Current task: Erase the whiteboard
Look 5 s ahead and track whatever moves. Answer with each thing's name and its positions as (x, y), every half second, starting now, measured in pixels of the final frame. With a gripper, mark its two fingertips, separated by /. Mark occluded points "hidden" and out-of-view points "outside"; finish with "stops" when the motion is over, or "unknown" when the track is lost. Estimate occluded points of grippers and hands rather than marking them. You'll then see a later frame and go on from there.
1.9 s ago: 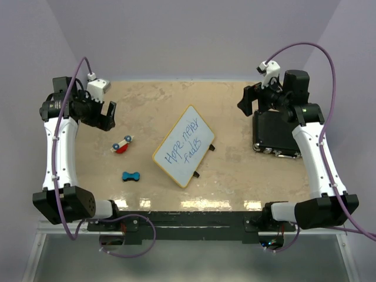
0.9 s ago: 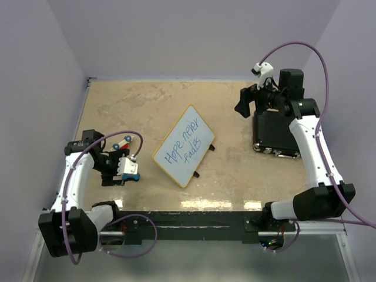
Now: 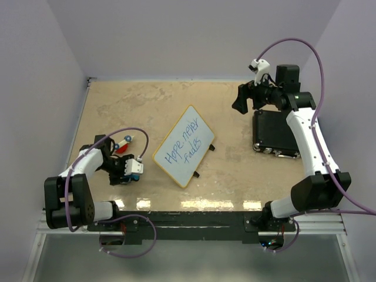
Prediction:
blue bone-shaped eraser: (130, 176) (128, 167) (174, 123) hidden hidden (212, 123) (207, 121) (198, 125) (197, 125) (193, 123) hidden
robot's left gripper: (128, 170)/(127, 183) (123, 165)/(123, 169) (160, 110)/(159, 116) (208, 124)/(207, 130) (211, 121)/(210, 127) (185, 101)/(188, 123) (188, 121)/(187, 128) (193, 123)/(191, 127) (190, 124)/(190, 124) (187, 122)/(188, 122) (186, 124)/(186, 124)
robot's right gripper: (233, 105)/(249, 96) (233, 105)/(249, 96) (224, 104)/(235, 98) (221, 124)/(227, 121) (216, 127)/(219, 126) (216, 125)/(216, 125) (211, 125)/(211, 124) (202, 128)/(201, 127) (201, 123)/(206, 107) (199, 127)/(203, 102) (194, 129)/(194, 113)

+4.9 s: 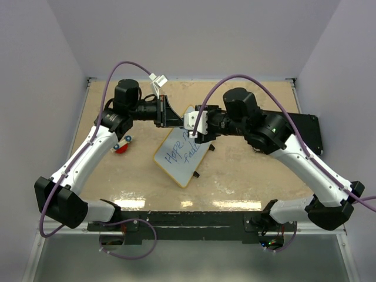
blue bone-shaped eraser: hidden hidden hidden hidden hidden (217, 140) (203, 145) (187, 152) (180, 155) (173, 158) (173, 160)
robot's left gripper: (186, 124)/(186, 124) (186, 124)/(186, 124) (186, 124)/(187, 124) (187, 125)/(187, 125) (178, 119)/(185, 120) (151, 94)/(159, 104) (154, 126)/(160, 131) (156, 142)/(161, 144) (160, 145)/(163, 146) (162, 147)/(162, 147) (162, 147)/(162, 147)
robot's right gripper: (194, 129)/(194, 113) (194, 132)/(193, 117) (192, 132)/(191, 119) (190, 128)/(190, 120) (190, 129)/(190, 123) (214, 128)/(215, 122) (207, 148)/(209, 143) (186, 156)/(188, 151) (179, 158)/(180, 153) (172, 161)/(173, 156) (174, 162)/(175, 157)

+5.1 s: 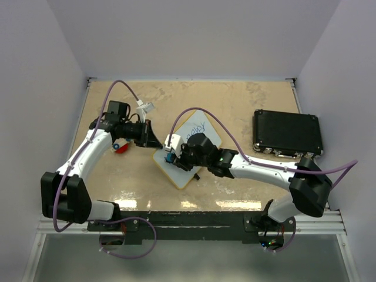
blue bone-shaped eraser: (173, 160) (178, 159) (180, 161) (180, 161) (175, 156) (180, 162) (178, 159) (175, 155) (182, 165) (184, 166) (183, 162)
robot's left gripper: (163, 147)/(163, 147) (164, 149)/(167, 149) (171, 144)/(173, 144) (177, 143)/(177, 143) stops
robot's right gripper: (173, 162)/(175, 157) (177, 161)/(178, 156) (180, 164)/(182, 159) (180, 164)/(182, 159) (175, 159)/(177, 155) (178, 164)/(180, 159) (181, 164)/(183, 160) (175, 157)/(177, 153) (183, 166)/(185, 162) (184, 167)/(186, 163) (178, 163)/(180, 159)

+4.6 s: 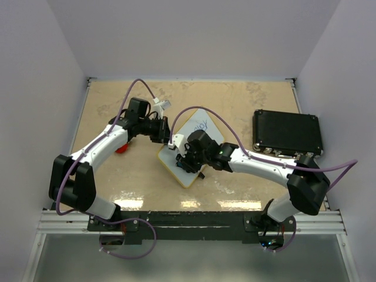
blue bone-shaped eraser: (183, 166) (183, 162) (182, 158) (185, 157) (191, 161) (186, 153) (185, 151) (193, 154) (189, 144) (193, 141) (196, 138)
robot's right gripper: (184, 167)/(186, 163) (177, 164)/(179, 160) (178, 163)/(180, 160) (183, 155)/(186, 152) (192, 165)/(194, 161) (187, 156)/(189, 153) (184, 151)/(186, 147) (194, 156)/(196, 152) (184, 138)/(186, 135) (203, 154)/(204, 151) (192, 133)/(194, 129)

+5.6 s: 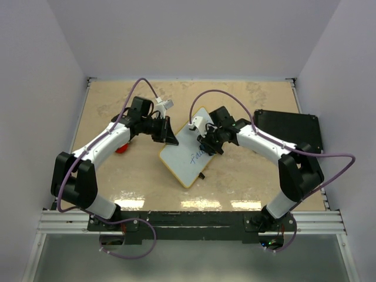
blue bone-shaped eraser: (207, 150) (201, 135) (204, 133) (212, 138) (210, 127) (217, 133) (211, 124) (211, 134) (207, 142) (198, 139) (207, 152)
robot's right gripper: (206, 151)/(208, 147) (198, 130)/(200, 127) (208, 139)/(210, 135) (212, 138)/(213, 134) (207, 126)/(208, 123) (218, 138)/(220, 135) (209, 119)/(210, 116) (214, 146)/(215, 142) (204, 141)/(206, 138) (194, 134)/(196, 130) (213, 161)/(214, 157)

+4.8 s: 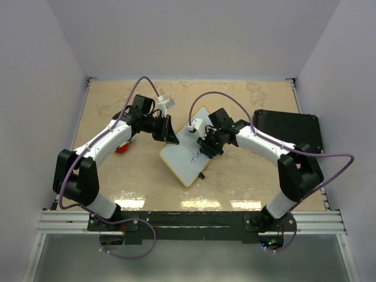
blue bone-shaped eraser: (207, 152) (209, 153) (199, 152) (205, 163) (197, 162) (198, 165) (201, 171) (195, 165) (206, 154) (210, 149) (209, 136)
robot's right gripper: (206, 153)/(208, 150) (208, 154)/(210, 151) (199, 154)/(201, 150) (207, 165)/(208, 162) (196, 163)/(198, 160) (198, 167)/(200, 163) (201, 172)/(203, 168) (195, 165)/(197, 162) (207, 152)/(209, 149) (211, 159)/(214, 157) (209, 138)/(211, 135)

